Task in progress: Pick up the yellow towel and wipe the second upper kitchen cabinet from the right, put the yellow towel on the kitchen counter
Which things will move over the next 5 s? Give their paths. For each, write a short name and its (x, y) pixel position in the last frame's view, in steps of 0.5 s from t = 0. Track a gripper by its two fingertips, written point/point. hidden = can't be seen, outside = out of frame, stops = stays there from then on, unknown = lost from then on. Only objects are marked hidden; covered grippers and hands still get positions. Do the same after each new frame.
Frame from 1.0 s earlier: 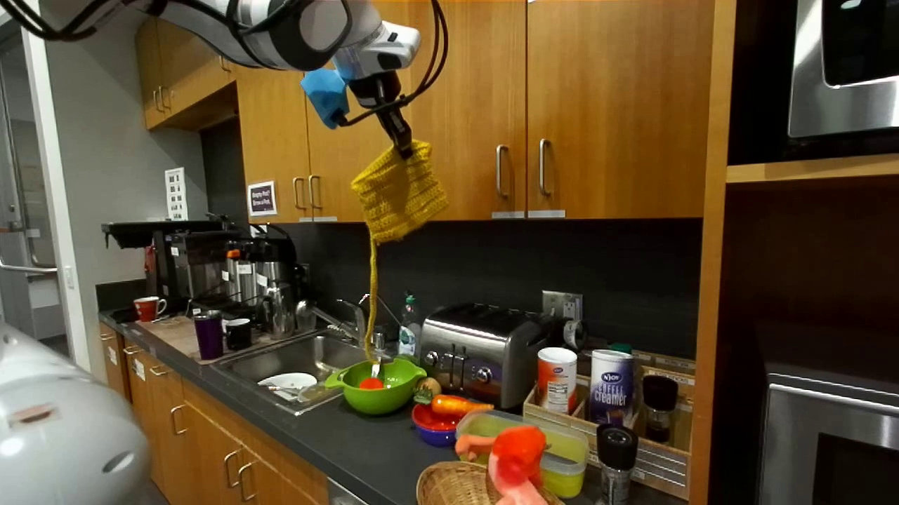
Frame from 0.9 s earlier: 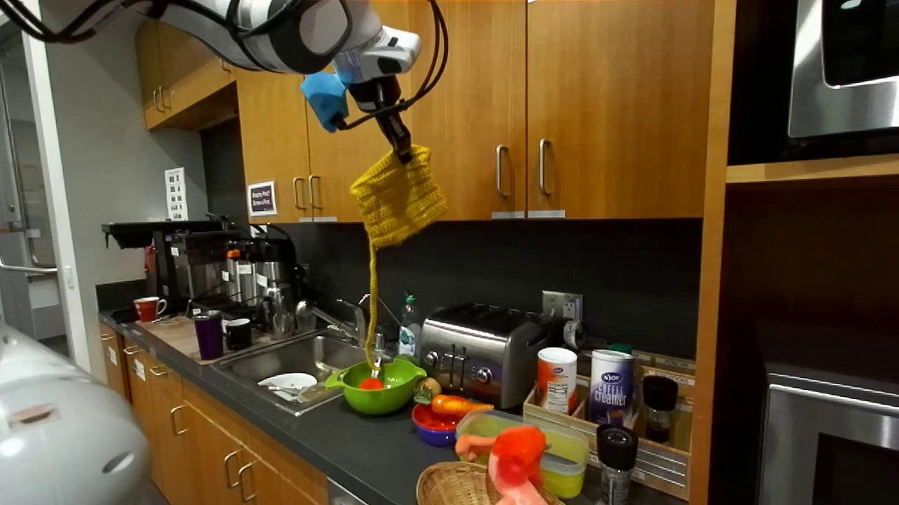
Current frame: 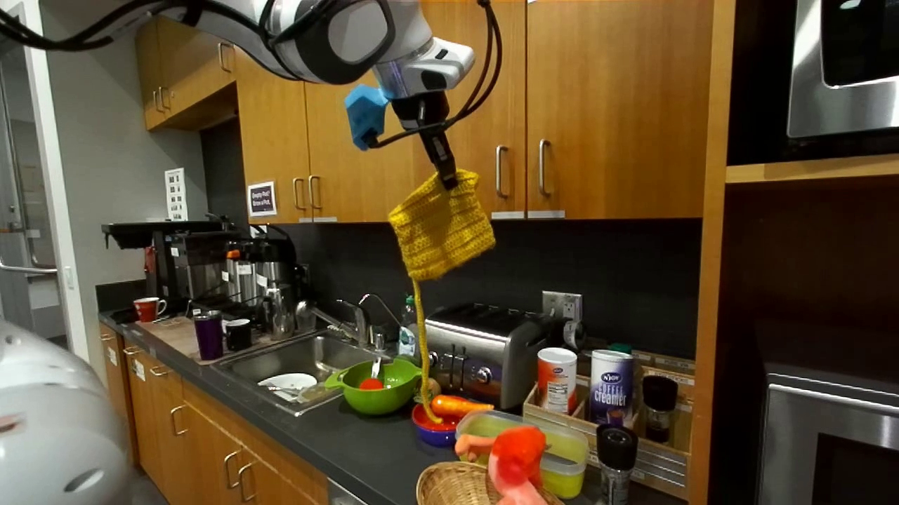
yellow knitted towel: (441, 231) (451, 263) (479, 283) (476, 292) (482, 298) (491, 302) (509, 369) (513, 408) (514, 436) stops
gripper: (452, 188)/(450, 185) (461, 219)/(460, 216) (496, 243)/(495, 240) (494, 252)/(493, 250) (496, 260)/(495, 258) (509, 264)/(509, 262) (510, 265)/(508, 259) (511, 265)/(506, 247) (481, 232)/(471, 212) (429, 227)/(420, 213) (385, 241)/(370, 235)

